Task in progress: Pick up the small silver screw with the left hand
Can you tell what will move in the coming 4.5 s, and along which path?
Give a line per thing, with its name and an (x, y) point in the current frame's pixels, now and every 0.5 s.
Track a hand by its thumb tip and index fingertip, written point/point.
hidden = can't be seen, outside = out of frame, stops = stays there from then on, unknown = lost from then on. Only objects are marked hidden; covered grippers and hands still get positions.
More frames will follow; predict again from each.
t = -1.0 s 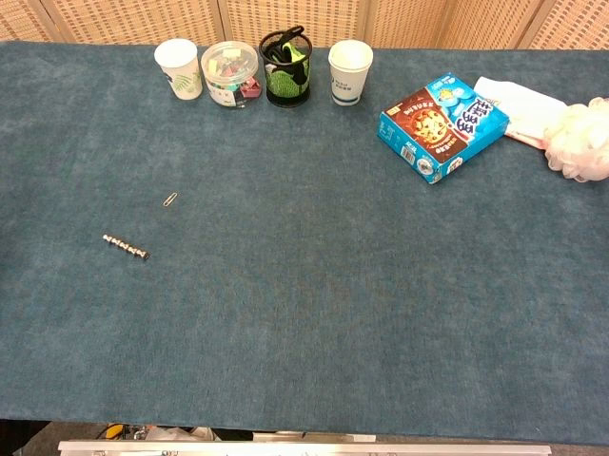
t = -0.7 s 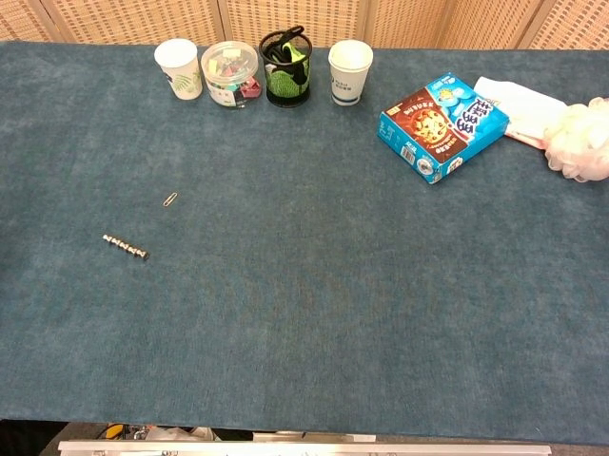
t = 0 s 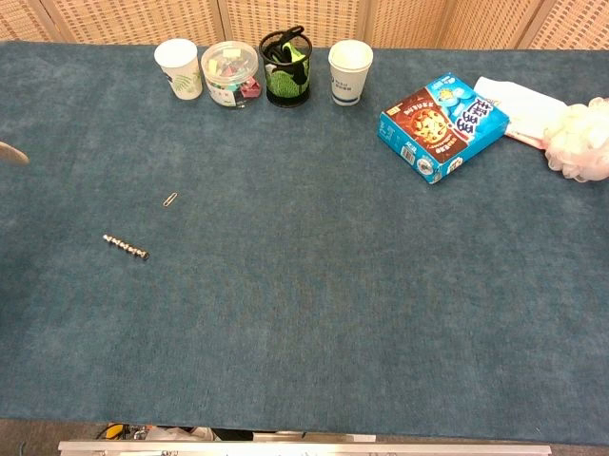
small silver screw: (126, 247) (126, 247) (126, 247) (126, 247) (126, 247) (126, 247) (126, 247) (129, 249) (131, 247) (125, 216)
left robot hand: (0, 190)/(28, 160) (41, 217)/(62, 197) (71, 240)/(92, 210) (83, 246)/(97, 222) (100, 247)/(110, 228) (104, 245)/(108, 234) (107, 247)/(111, 235) (112, 250)/(115, 238) (114, 247)/(112, 237) (106, 224)/(100, 216)

